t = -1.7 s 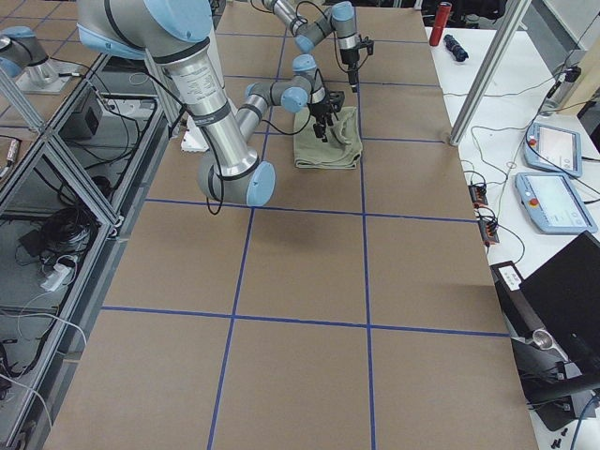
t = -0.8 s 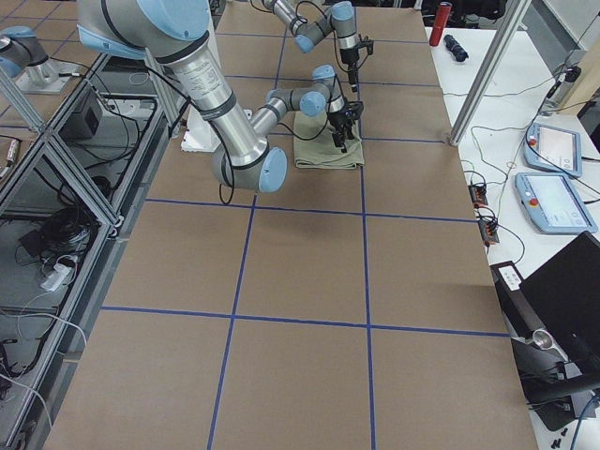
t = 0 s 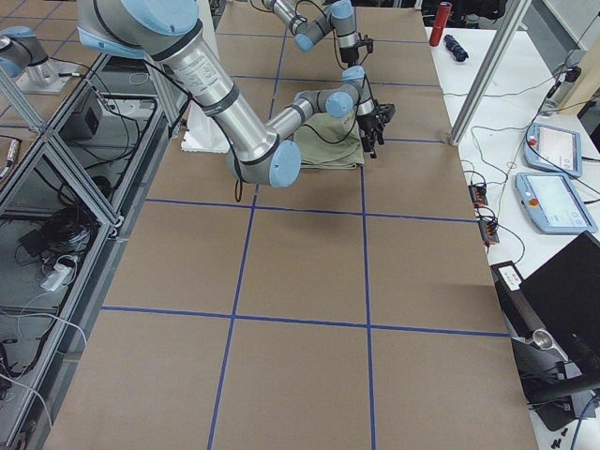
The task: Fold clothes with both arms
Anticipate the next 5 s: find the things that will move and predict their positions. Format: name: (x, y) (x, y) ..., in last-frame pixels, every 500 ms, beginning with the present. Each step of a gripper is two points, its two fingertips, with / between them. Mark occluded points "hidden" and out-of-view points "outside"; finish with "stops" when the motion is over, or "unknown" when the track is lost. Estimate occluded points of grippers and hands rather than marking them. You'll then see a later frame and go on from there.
robot's left gripper: (355, 85)/(354, 92) (354, 85)/(354, 92) (354, 85)/(353, 93) (353, 85)/(352, 93) (352, 85)/(352, 93) (352, 86)/(351, 94) (347, 95)/(348, 103) (346, 105)/(347, 113) (346, 112)/(347, 118) stops
robot's right gripper: (381, 146)/(374, 158) (363, 135)/(357, 147) (357, 138)/(352, 147) (359, 144)/(358, 144) (366, 151)/(366, 151) (369, 149)/(367, 153) (371, 135)/(369, 149) (370, 137)/(370, 153) stops

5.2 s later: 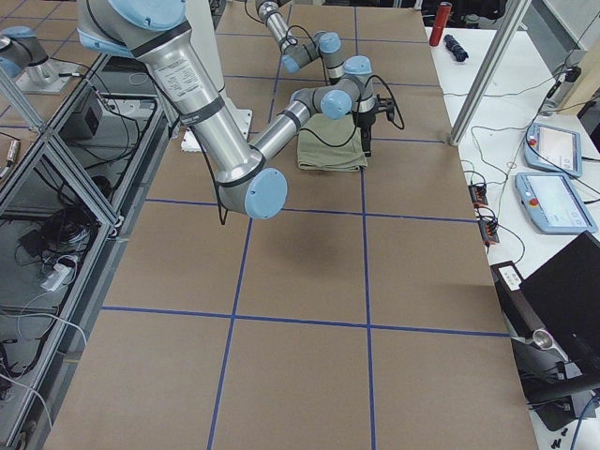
robot's left gripper: (346, 115)/(347, 115) (348, 110)/(348, 114) (347, 100)/(348, 110) (348, 109)/(349, 117) (345, 114)/(346, 122) (343, 116)/(344, 124) (347, 106)/(348, 114) (350, 62)/(346, 71) (352, 13)/(345, 23) outside outside
robot's right gripper: (368, 140)/(368, 156) (367, 141)/(367, 157) (367, 142)/(367, 158) (366, 142)/(366, 158) (366, 143)/(366, 159) (366, 143)/(366, 158) (370, 144)/(371, 160) (385, 170)/(394, 189) (383, 223)/(397, 249) (339, 278)/(346, 310) (334, 266)/(338, 299)

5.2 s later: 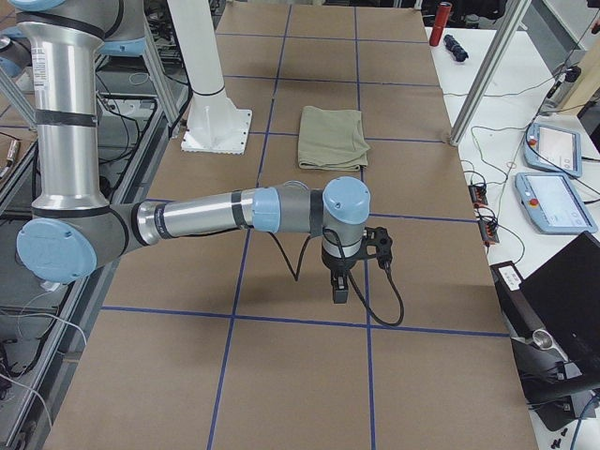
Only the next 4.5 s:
robot's right gripper: (335, 262)/(338, 295) (330, 266)/(332, 299) (328, 267)/(330, 300) (328, 268)/(329, 301) (329, 267)/(330, 300) (329, 267)/(330, 300) (329, 267)/(330, 300) (327, 268)/(327, 301) (322, 272)/(322, 305) (310, 280)/(308, 313)

